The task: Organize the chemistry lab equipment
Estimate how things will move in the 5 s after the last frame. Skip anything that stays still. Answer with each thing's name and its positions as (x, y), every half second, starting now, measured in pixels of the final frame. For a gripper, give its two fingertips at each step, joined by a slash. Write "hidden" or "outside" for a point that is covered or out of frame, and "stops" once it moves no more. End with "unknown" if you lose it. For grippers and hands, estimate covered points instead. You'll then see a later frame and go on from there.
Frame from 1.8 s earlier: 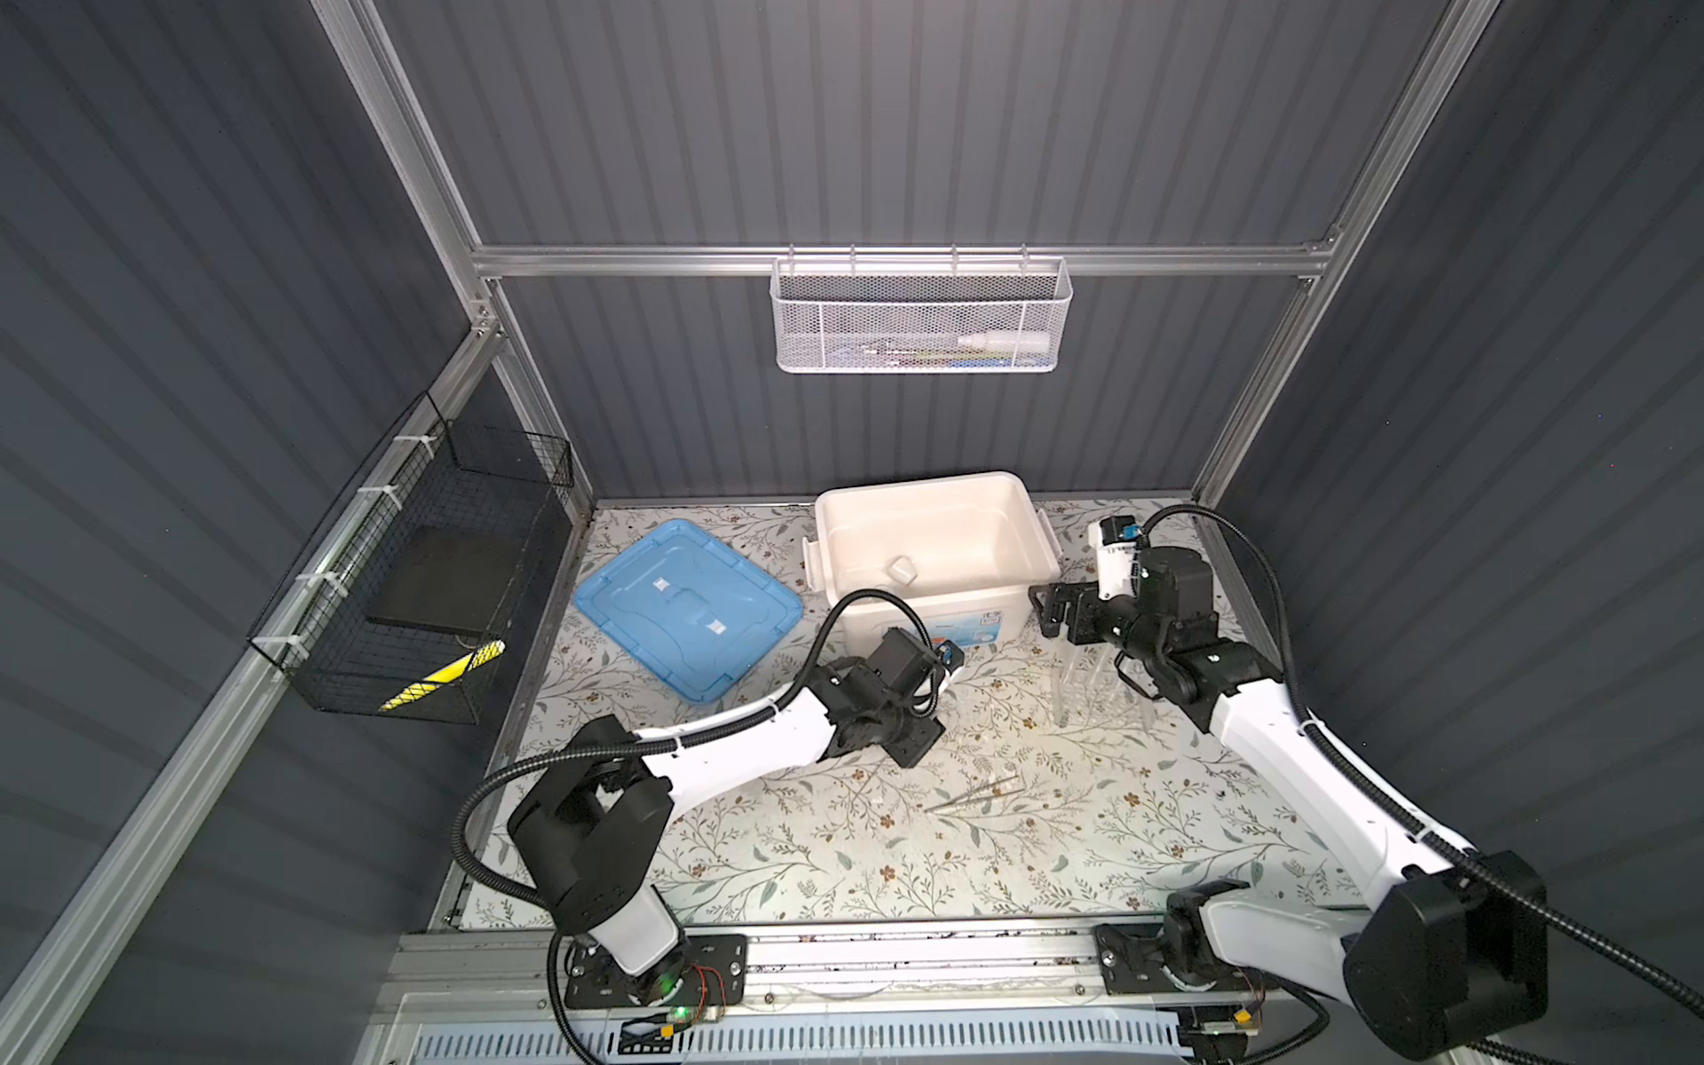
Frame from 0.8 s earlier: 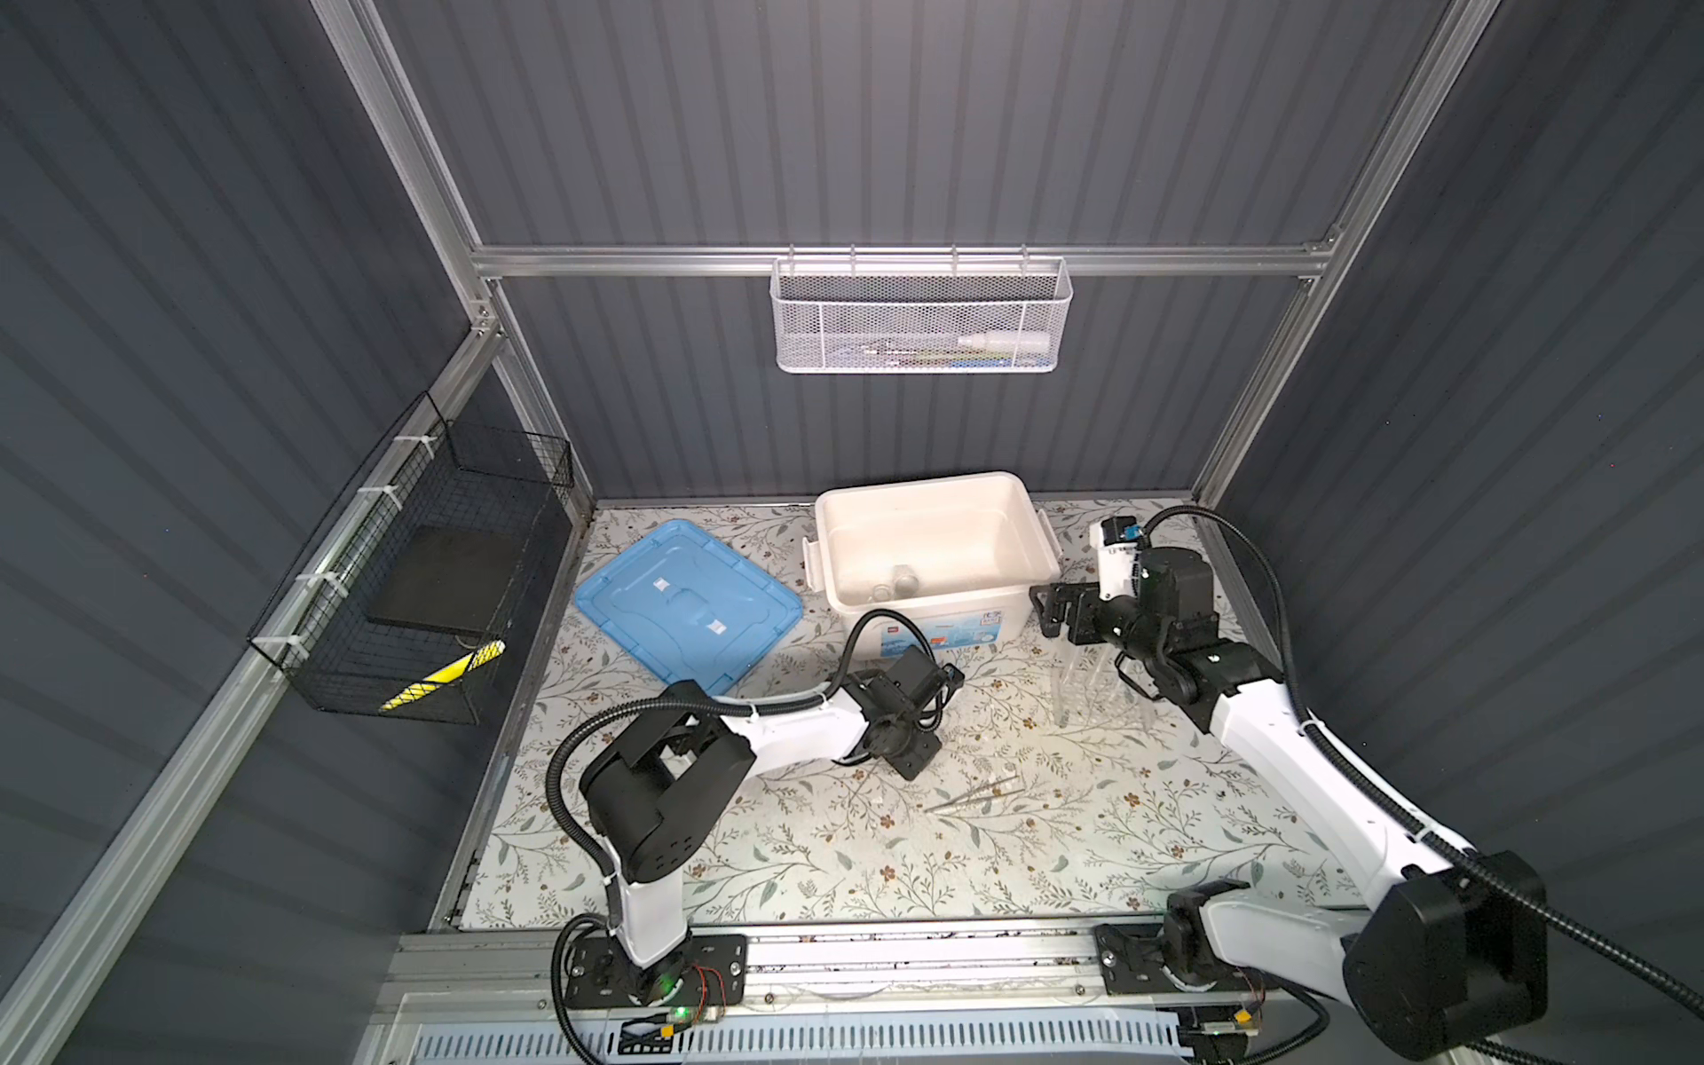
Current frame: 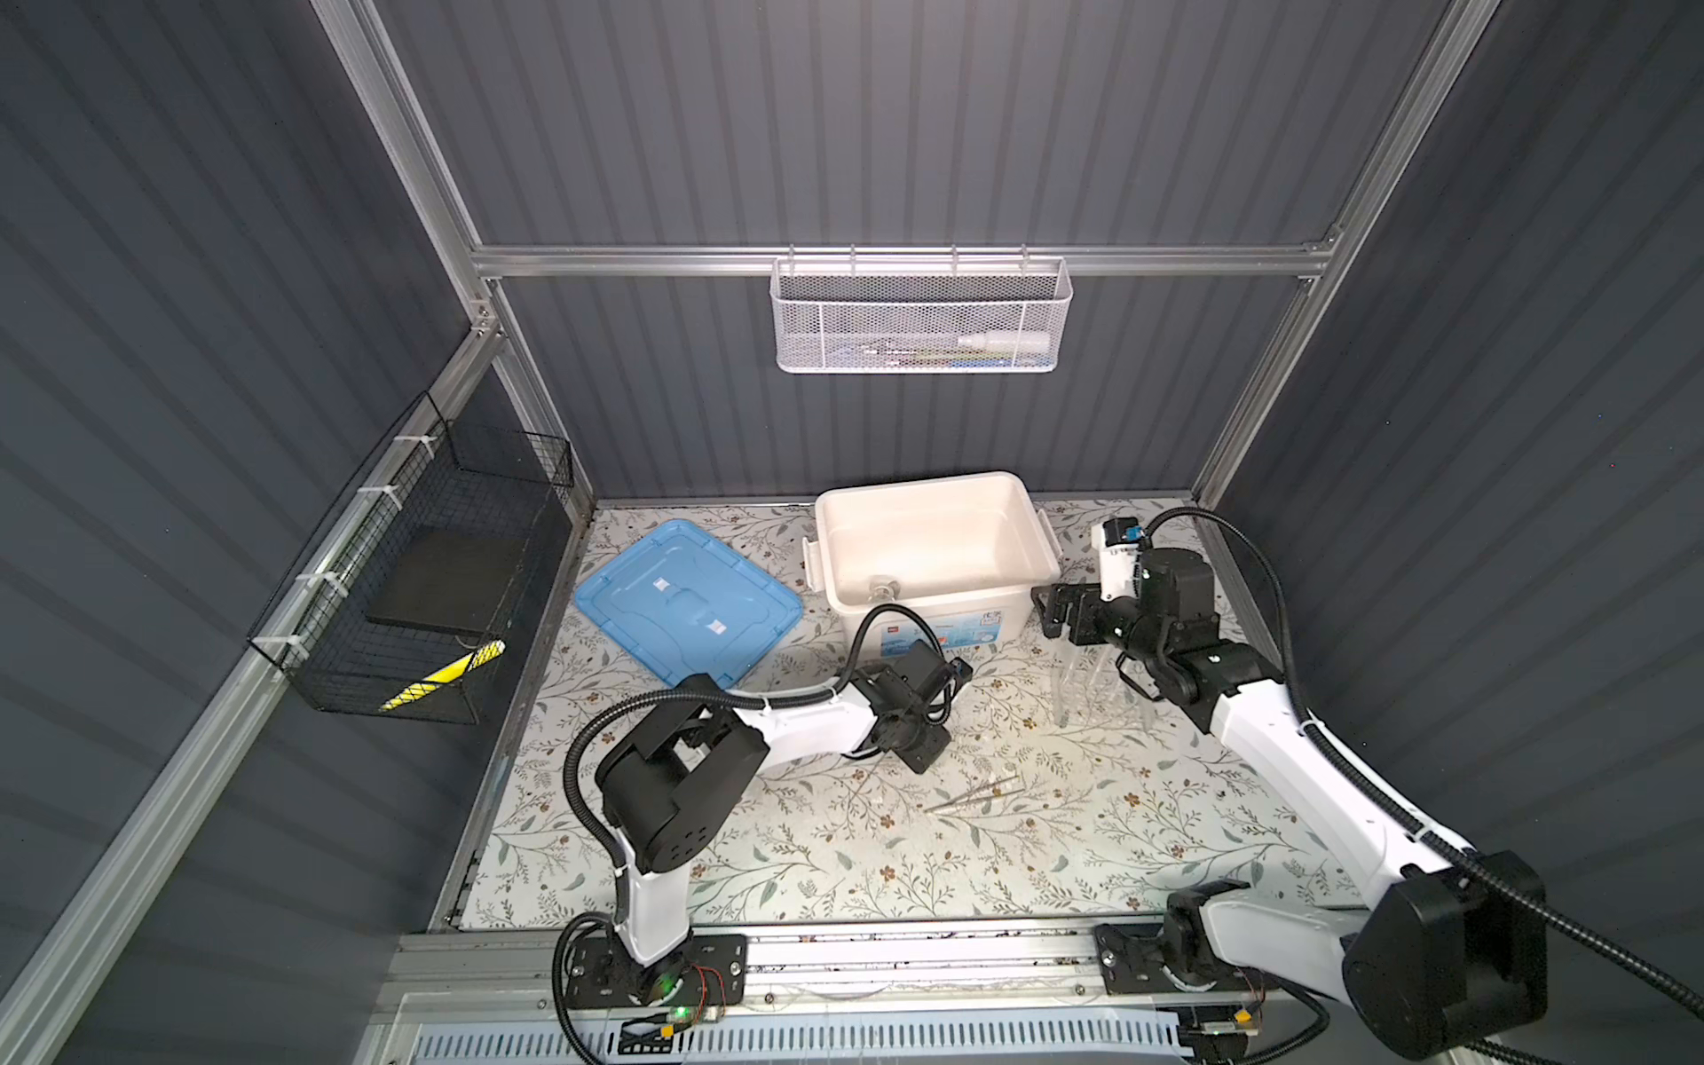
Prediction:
left gripper: (921, 772)/(948, 740) (924, 701)/(953, 670) (928, 629)/(958, 599) (926, 588)/(961, 562) (921, 597)/(952, 575) (926, 600)/(955, 581) (925, 603)/(952, 587) (917, 607)/(945, 594) (907, 609)/(943, 594) (920, 603)/(960, 583) (918, 570)/(955, 534)

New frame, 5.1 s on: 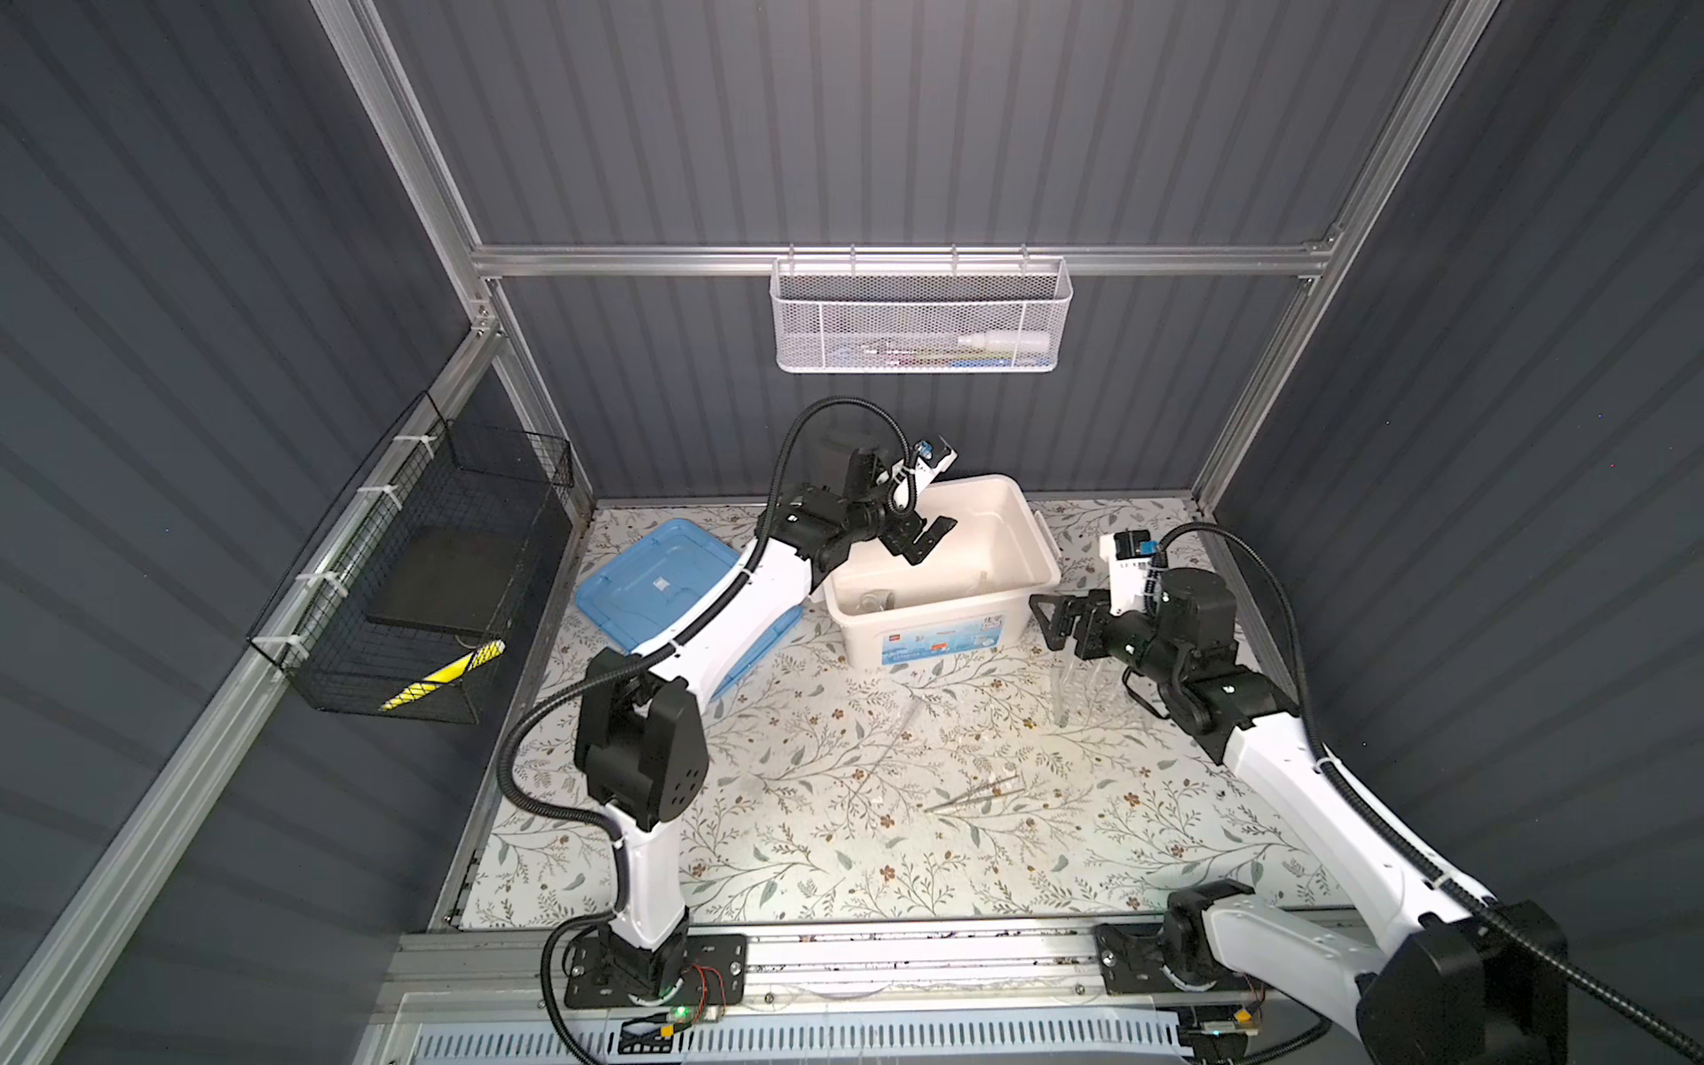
clear pipette: (887, 740) (887, 740) (887, 740) (887, 740) (887, 740) (887, 740) (887, 740) (887, 740) (893, 739) (908, 731) (931, 705)
left gripper: (916, 562)/(953, 522) (897, 612)/(934, 564) (892, 690)/(924, 636) (876, 738)/(900, 684) (873, 764)/(895, 714) (876, 782)/(897, 738) (887, 791)/(906, 751) (890, 791)/(909, 751) (894, 791)/(914, 751) (898, 791)/(921, 751) (911, 768)/(936, 727)

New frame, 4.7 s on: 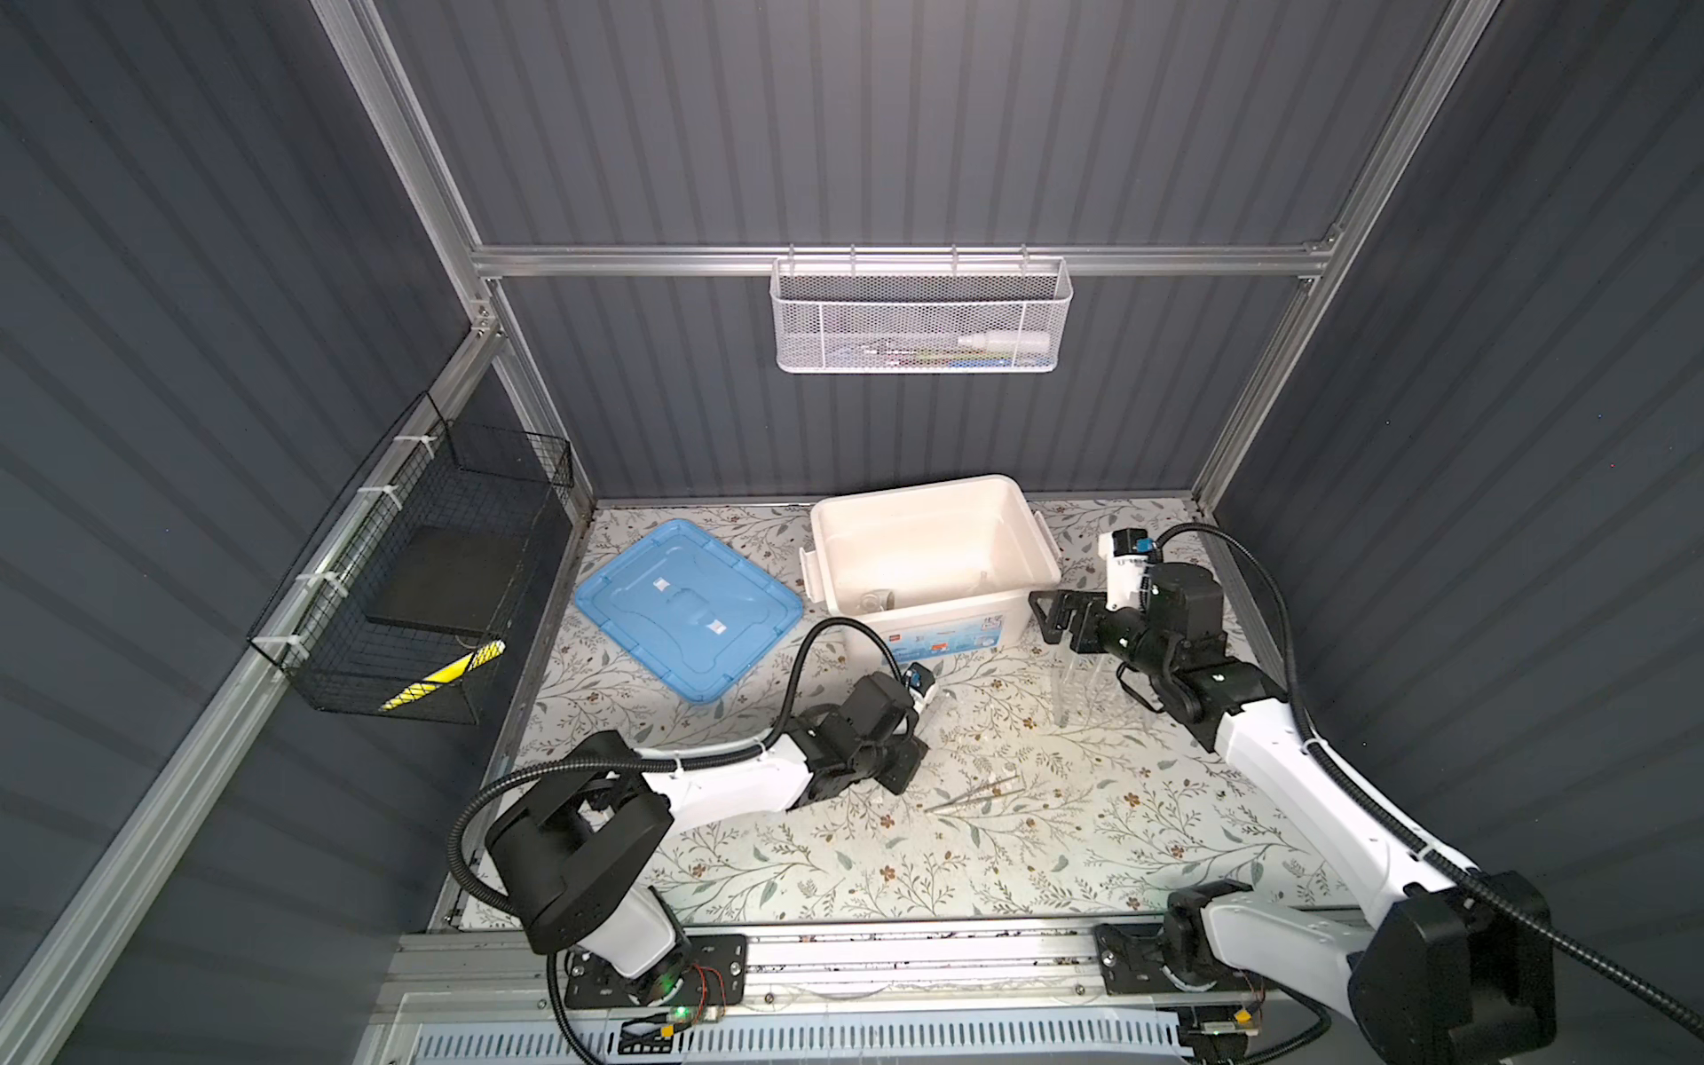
clear pipette: (916, 727) (941, 690) (948, 642) (935, 583) (921, 540) (914, 537) (913, 555) (909, 567) (902, 579) (895, 587) (892, 588)
left gripper: (900, 791)/(924, 751) (918, 752)/(944, 711) (927, 698)/(954, 656) (923, 628)/(948, 589) (912, 577)/(936, 540) (908, 569)/(932, 534) (908, 583)/(932, 550) (908, 587)/(933, 555) (910, 593)/(937, 563) (916, 582)/(947, 548) (927, 584)/(961, 543)
right gripper: (1028, 594)/(1046, 642) (1021, 582)/(1043, 628) (1011, 574)/(1037, 619) (995, 566)/(1026, 610) (983, 555)/(1020, 597) stops

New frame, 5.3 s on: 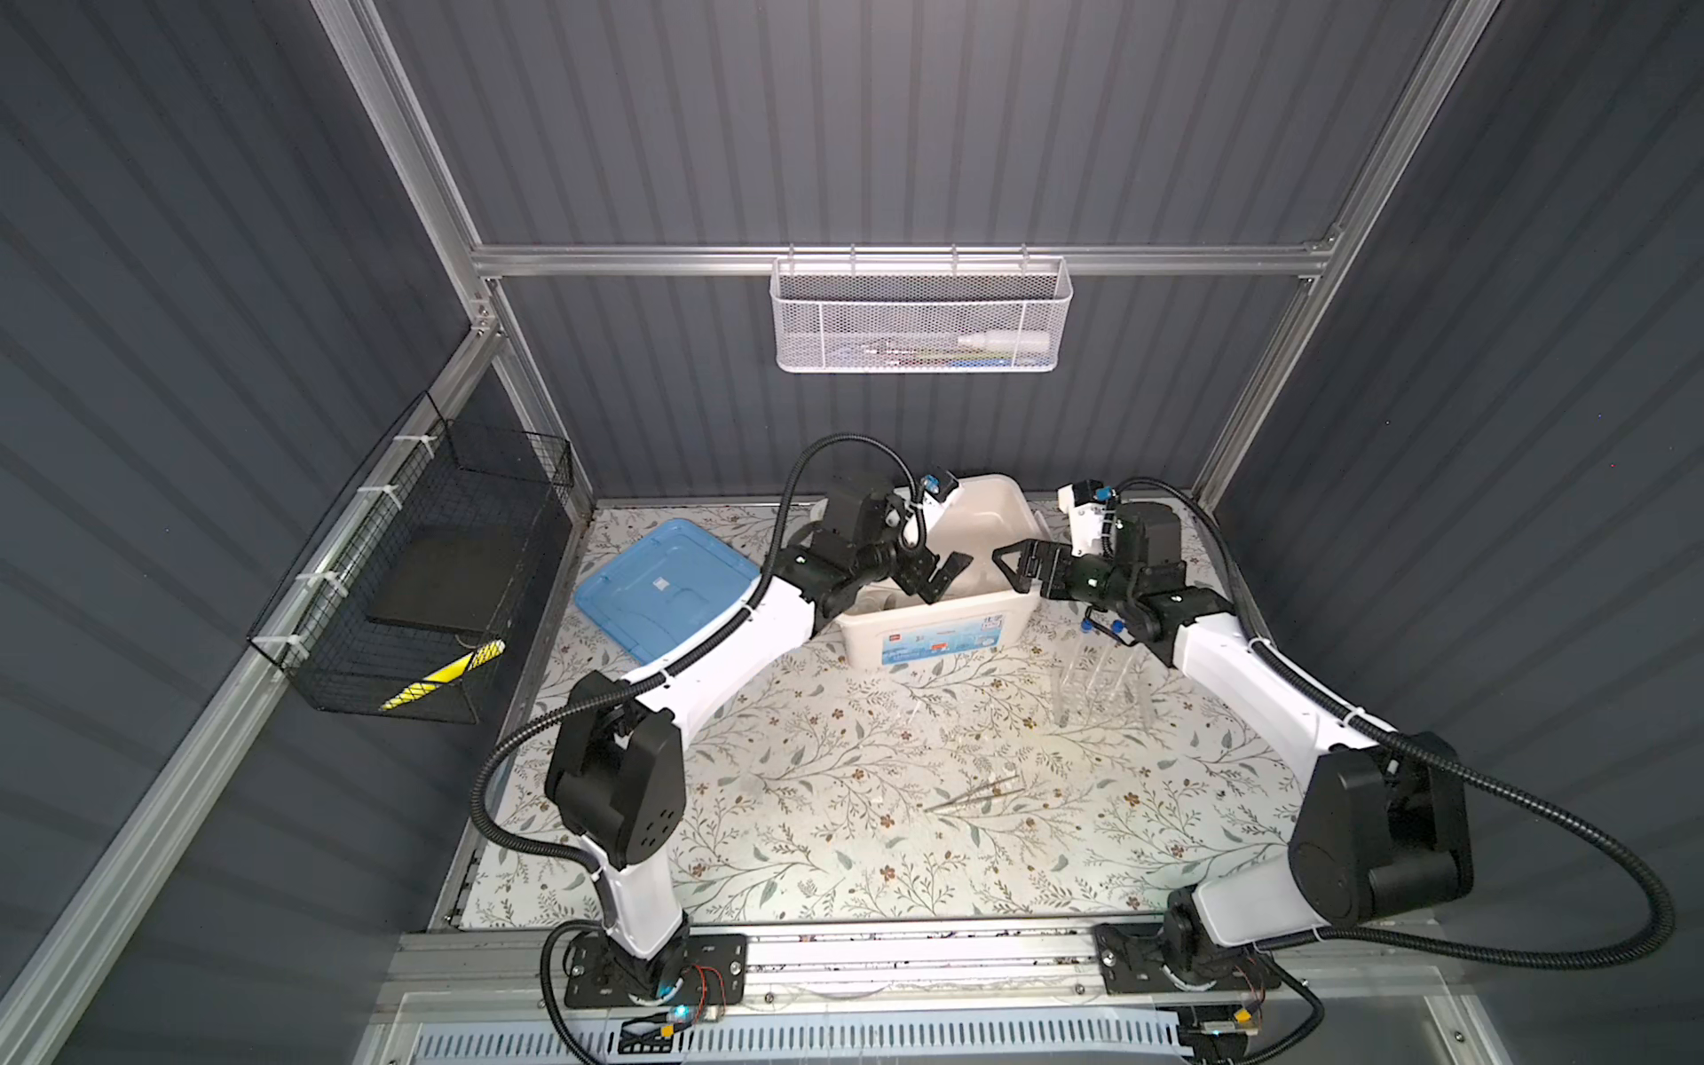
metal tweezers: (977, 791) (977, 791) (977, 791) (977, 791) (977, 791) (977, 791) (980, 775) (970, 731) (960, 714) stops
left gripper: (932, 602)/(969, 556) (932, 652)/(972, 610) (934, 711)/(977, 668) (964, 807)/(1009, 775) (950, 831)/(993, 807) (945, 815)/(985, 793) (949, 804)/(986, 781) (945, 765)/(975, 738) (941, 749)/(968, 719) stops

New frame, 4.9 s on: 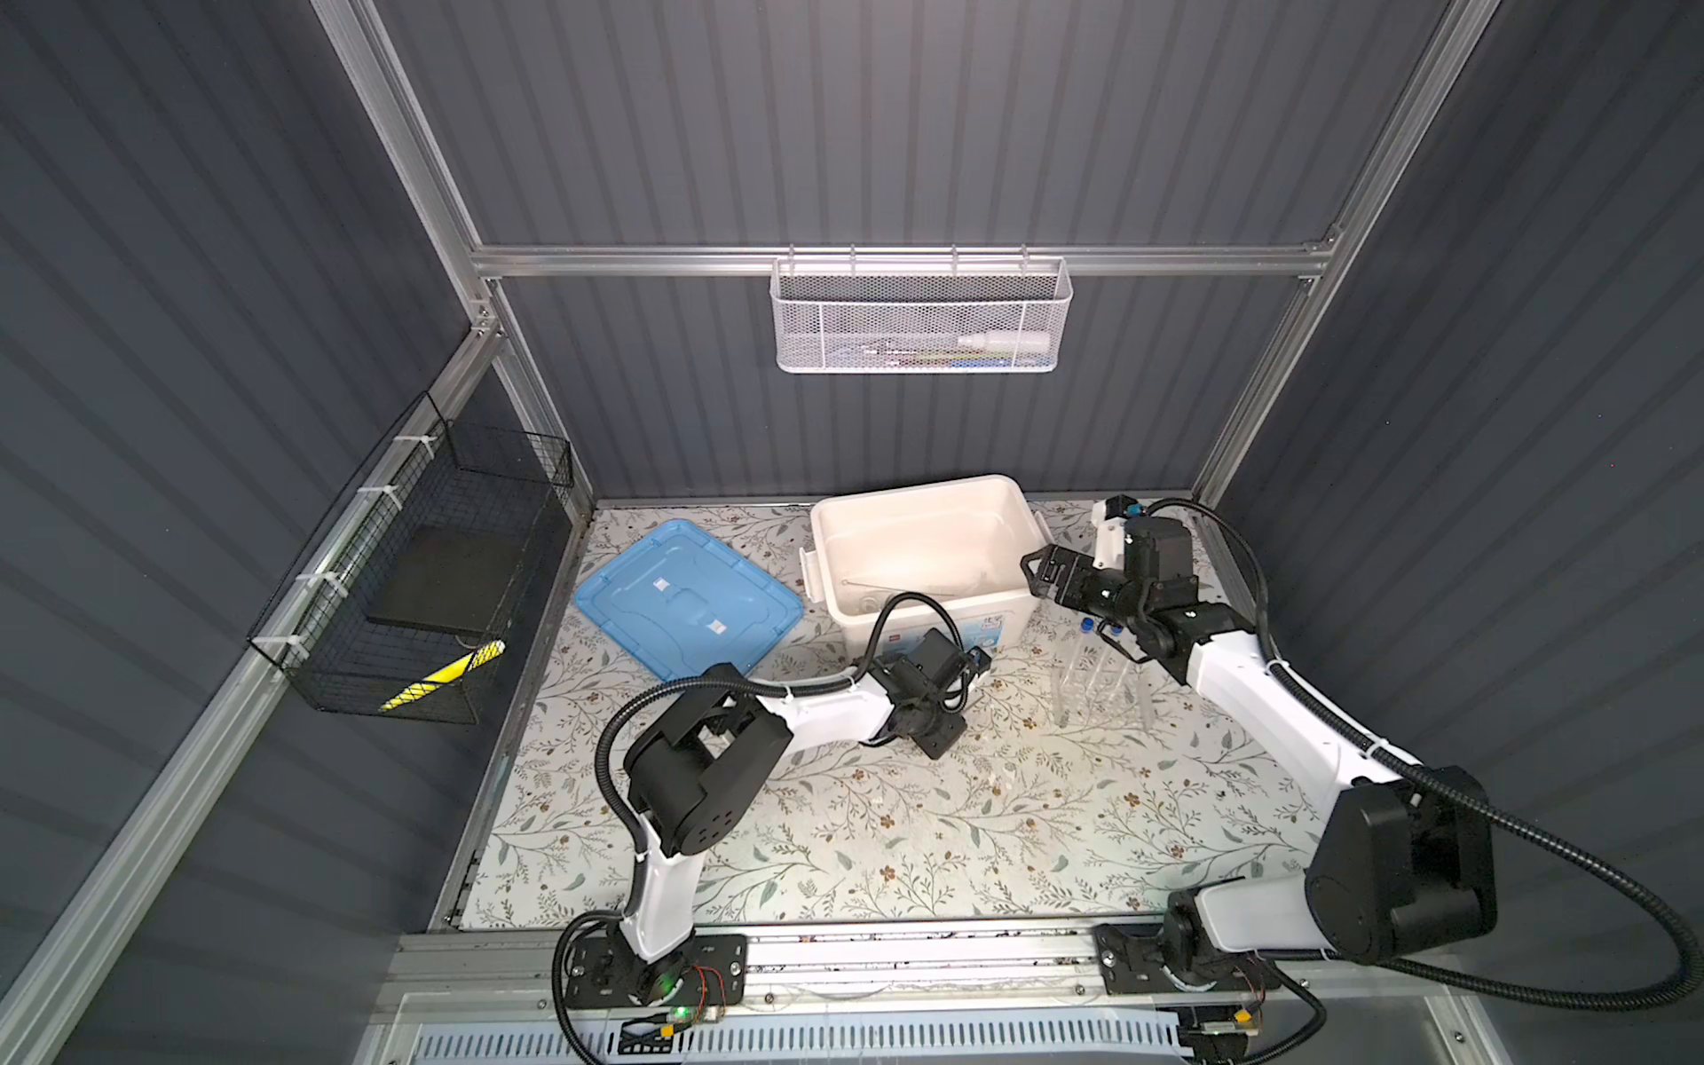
metal tweezers: (958, 722) (960, 722) (969, 702) (985, 646) (959, 598) (928, 553) (923, 528) (934, 533) (943, 548) (937, 567) (919, 580)
left gripper: (934, 756)/(964, 727) (938, 756)/(968, 727) (946, 738)/(975, 707) (959, 683)/(990, 647) (938, 638)/(967, 598) (909, 595)/(935, 555) (904, 571)/(928, 531) (909, 577)/(936, 541) (917, 589)/(941, 556) (916, 599)/(940, 572) (908, 604)/(942, 583)

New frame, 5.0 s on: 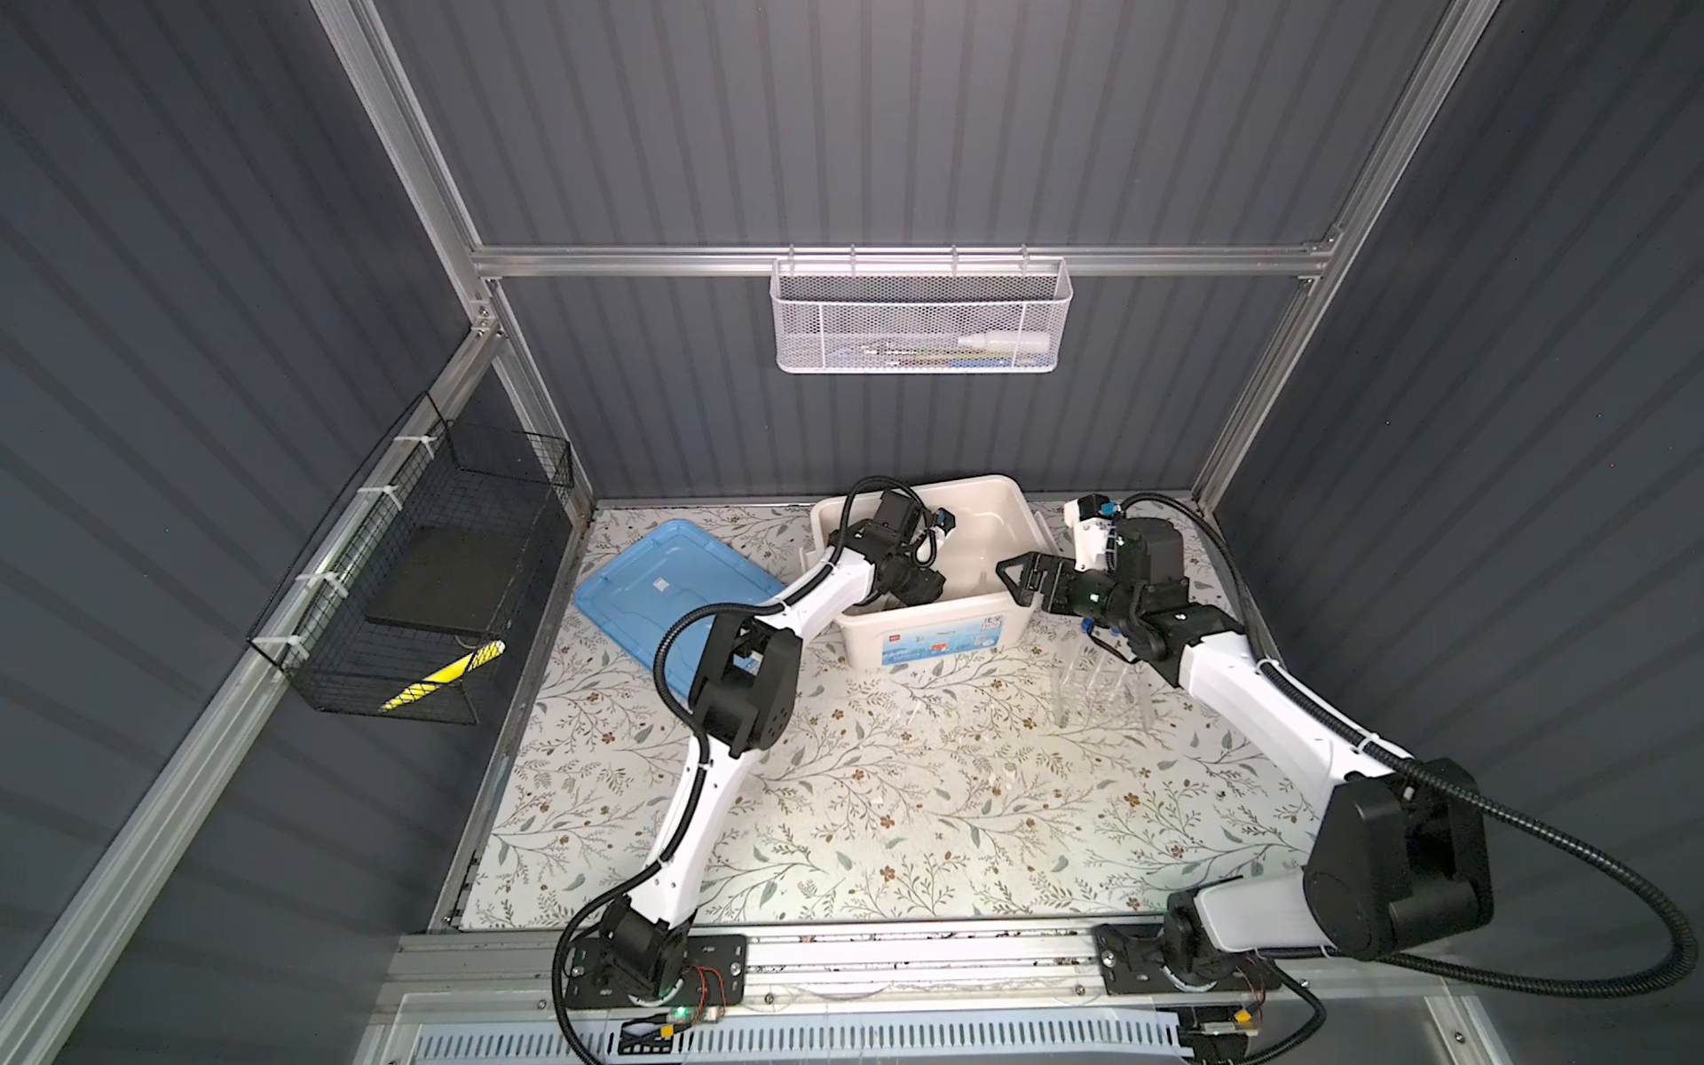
blue plastic lid: (687, 610) (687, 610) (687, 610) (687, 610) (687, 610) (687, 610) (692, 610) (716, 612) (744, 635) (753, 656) (751, 658)
left gripper: (908, 604)/(942, 583) (934, 551)/(969, 509) (878, 586)/(891, 534) (782, 628)/(805, 588) (687, 671)/(719, 642) (674, 687)/(707, 659) (675, 690)/(701, 664) (681, 692)/(705, 668) (702, 713)/(726, 691) (700, 730)/(724, 709) (690, 732)/(714, 711)

